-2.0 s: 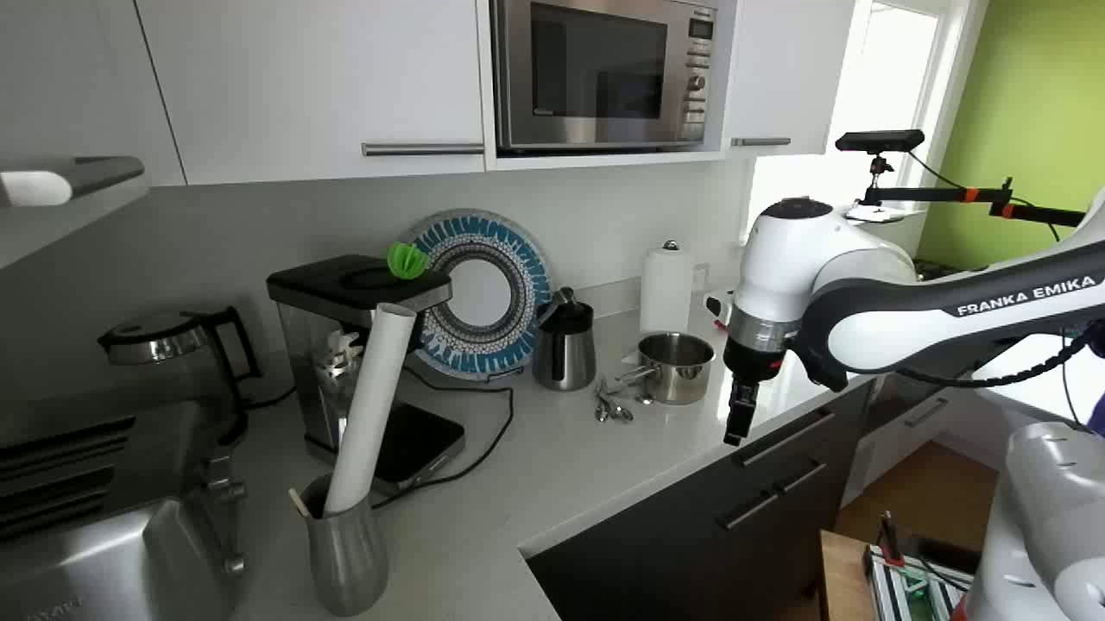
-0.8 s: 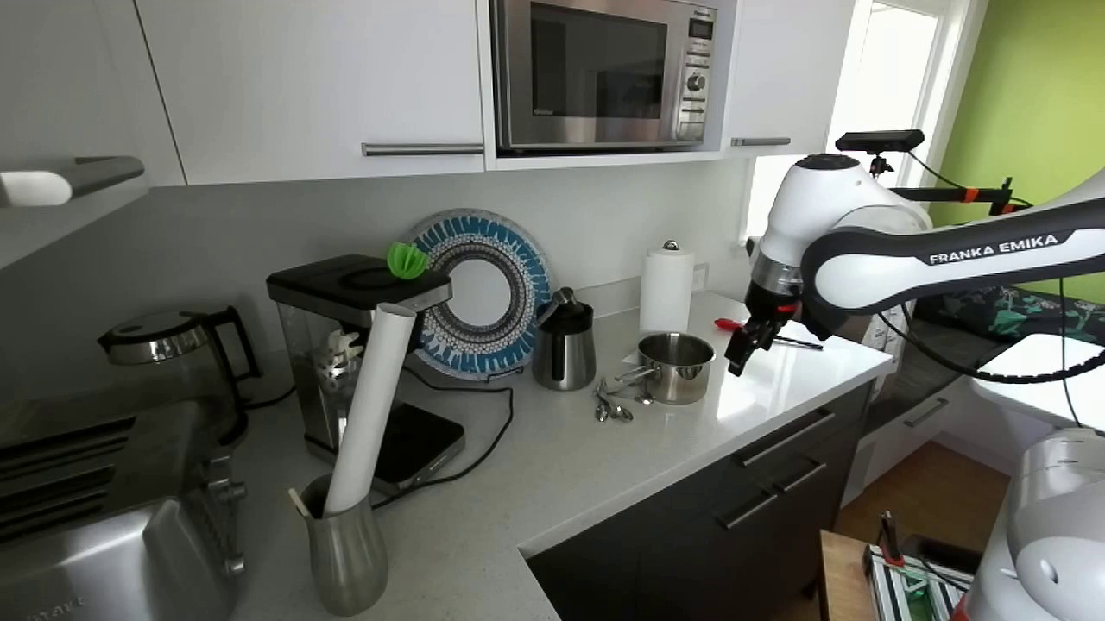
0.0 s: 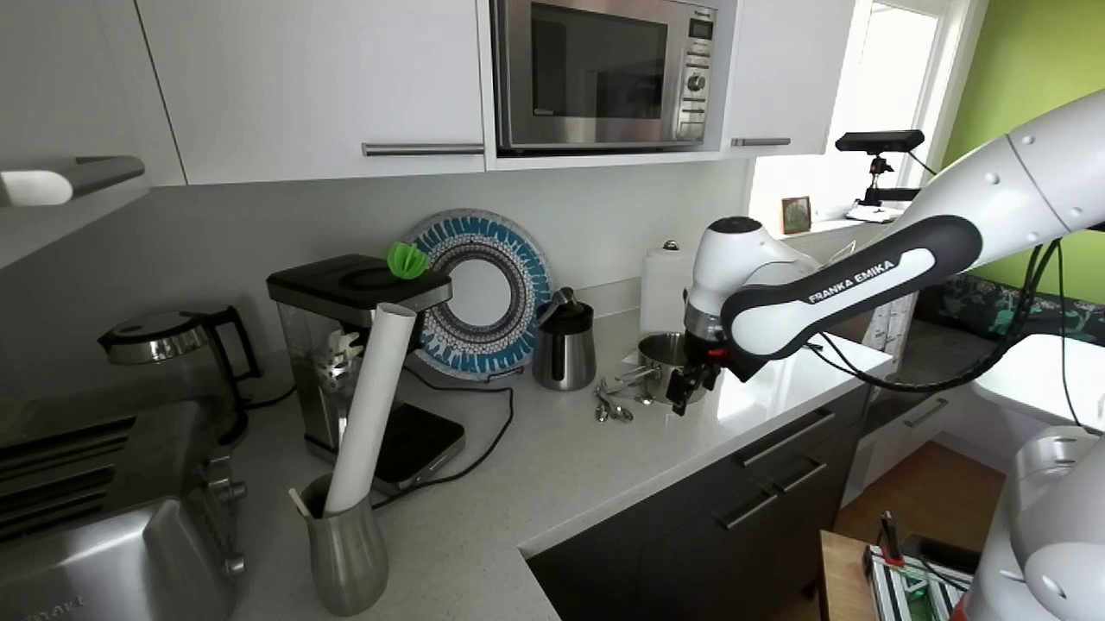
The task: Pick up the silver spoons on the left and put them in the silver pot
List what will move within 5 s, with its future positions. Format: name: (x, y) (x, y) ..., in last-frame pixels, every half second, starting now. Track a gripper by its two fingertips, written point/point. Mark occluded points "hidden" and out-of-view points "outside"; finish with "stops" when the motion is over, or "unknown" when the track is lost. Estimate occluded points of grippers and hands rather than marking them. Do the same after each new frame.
gripper: (705, 389)/(679, 412) (684, 389)/(656, 409) (644, 403)/(616, 417) (631, 387)/(603, 398) (629, 390)/(602, 401) (634, 396)/(605, 409) (645, 406)/(613, 422) (642, 410)/(625, 418) (621, 408)/(613, 411) (587, 400)/(583, 402) (625, 404)/(606, 421)

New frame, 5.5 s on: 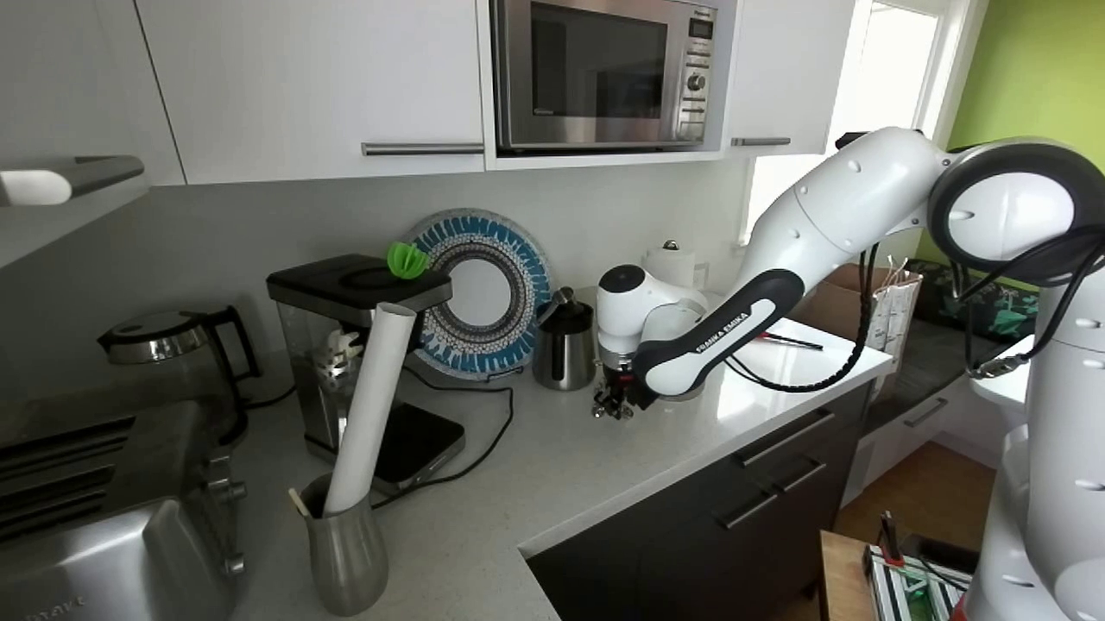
silver measuring spoons: (608, 404) (608, 404) (606, 402) (573, 390) (529, 367) (544, 323) (579, 300) (599, 296) (604, 313) (626, 311) (651, 305)
gripper: (630, 402)/(616, 416) (626, 413)/(620, 419) (622, 409)/(620, 411) (582, 397)/(580, 398) (559, 368)/(558, 368) (568, 323)/(567, 324) (605, 292)/(603, 293) (606, 310)/(604, 311) (617, 321)/(615, 321) (636, 340)/(634, 341) (656, 332)/(654, 333)

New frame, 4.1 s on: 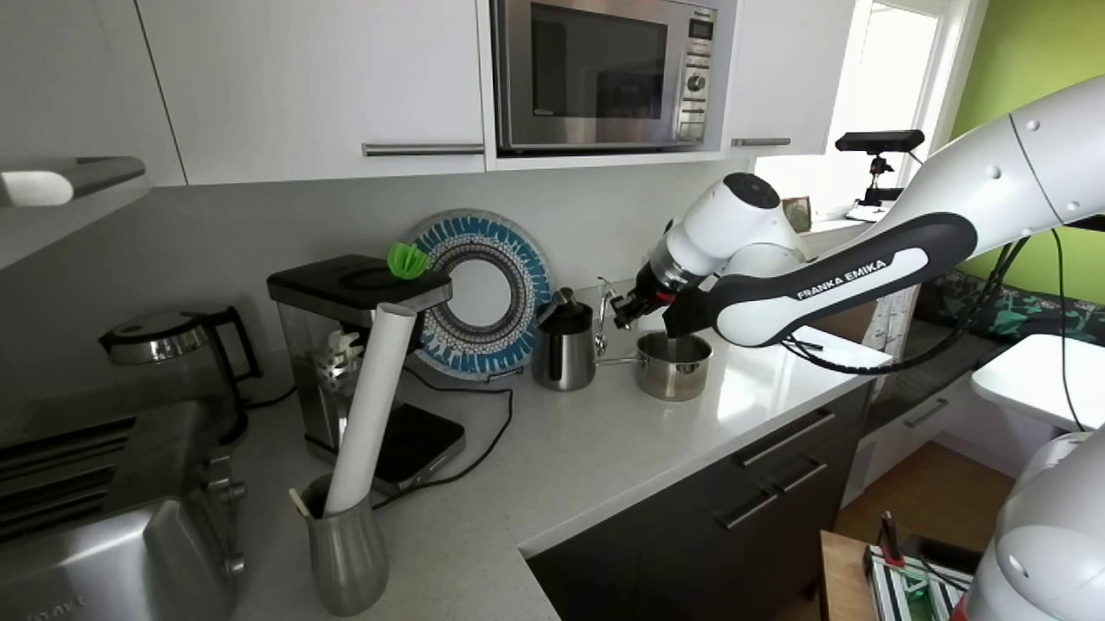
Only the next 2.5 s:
silver measuring spoons: (604, 316) (630, 310) (655, 304) (666, 313) (668, 332) (669, 351)
gripper: (619, 324)/(617, 325) (638, 341)/(636, 341) (660, 327)/(658, 328) (670, 304)/(668, 304) (663, 333)/(661, 333) (675, 357)/(673, 358)

